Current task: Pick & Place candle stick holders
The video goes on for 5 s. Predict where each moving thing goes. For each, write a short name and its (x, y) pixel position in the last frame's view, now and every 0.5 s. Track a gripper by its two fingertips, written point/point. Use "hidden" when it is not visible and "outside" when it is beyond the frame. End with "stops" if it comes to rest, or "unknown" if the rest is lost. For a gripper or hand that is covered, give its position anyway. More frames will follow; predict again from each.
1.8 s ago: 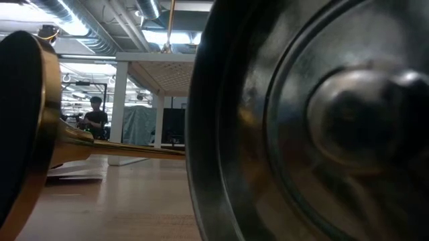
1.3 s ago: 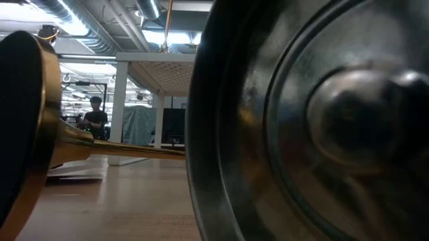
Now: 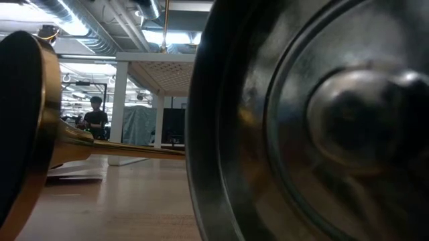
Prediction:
gold candlestick holder: (166, 24) (166, 24) (166, 24) (166, 24) (166, 24) (170, 25) (177, 26) (182, 27) (182, 28) stops
black robot gripper: outside (164, 24)/(159, 27) (166, 23)/(160, 28) (169, 22)/(163, 30) (174, 32)/(165, 39) (176, 40)/(168, 43) (181, 48)/(173, 49) (186, 55)/(177, 55) (184, 57)/(175, 57) (182, 57)/(172, 57) (178, 54)/(168, 55)

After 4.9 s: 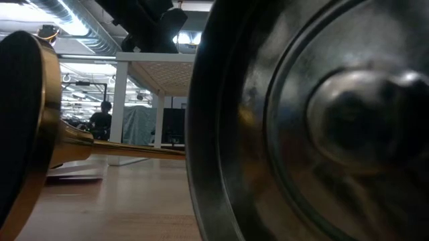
black robot gripper: (180, 57)/(170, 57) (170, 44)/(163, 49) outside outside outside outside outside outside outside outside outside

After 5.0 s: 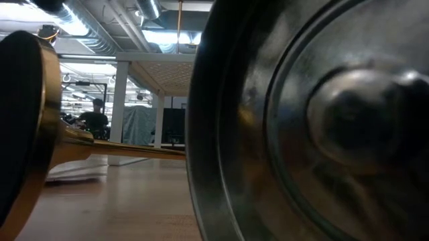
shiny steel canister: hidden hidden (13, 147) (15, 147) (57, 92) (121, 11) (151, 1) (158, 20) (158, 26) stops
black robot gripper: outside outside (21, 121)/(2, 125) (27, 129)/(3, 132) (72, 97)/(53, 81) (137, 50)/(124, 3) outside (197, 16)/(137, 16) (192, 35)/(137, 36) (185, 44)/(133, 45) (186, 54)/(135, 52)

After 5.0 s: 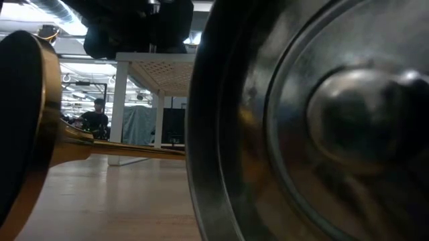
shiny steel canister: (158, 28) (159, 28) (160, 27) (160, 27) (160, 27) (161, 28) (164, 28) (167, 29) stops
black robot gripper: (186, 54)/(135, 52) (191, 55)/(136, 53) (194, 50)/(137, 49) (193, 36)/(141, 37) (192, 24)/(145, 29) outside outside outside outside (137, 10)/(132, 13) (150, 25)/(146, 29)

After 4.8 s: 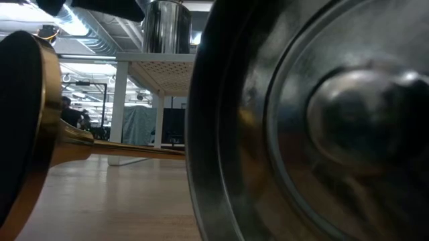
shiny steel canister: (167, 29) (169, 29) (176, 33) stops
black robot gripper: (144, 17)/(139, 21) (159, 38)/(155, 41) (167, 37)/(163, 41) (185, 24)/(180, 29) (191, 37)/(184, 41) (196, 51)/(187, 54) (191, 24)/(184, 27) (188, 8)/(182, 11) outside (182, 3)/(174, 8) (188, 17)/(182, 22)

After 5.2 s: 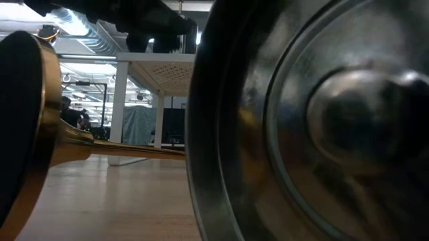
black robot gripper: (193, 25)/(186, 31) (190, 39)/(182, 48) (192, 44)/(184, 50) (184, 36)/(177, 43) (162, 18)/(157, 23) outside outside outside outside outside outside

